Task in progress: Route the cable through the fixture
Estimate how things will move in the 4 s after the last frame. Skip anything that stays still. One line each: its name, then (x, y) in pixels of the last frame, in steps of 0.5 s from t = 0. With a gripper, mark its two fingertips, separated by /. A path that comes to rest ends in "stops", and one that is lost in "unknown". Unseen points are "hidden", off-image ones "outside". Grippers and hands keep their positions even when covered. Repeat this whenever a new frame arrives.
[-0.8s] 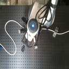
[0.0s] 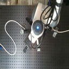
robot's right gripper: (37, 32)/(38, 31) (39, 31)/(39, 31) (39, 32)/(39, 32) (41, 37)/(41, 36) (40, 39)/(40, 39) (37, 37)/(38, 37) (39, 34)/(40, 35) (38, 30)/(39, 31) (38, 27)/(38, 28)

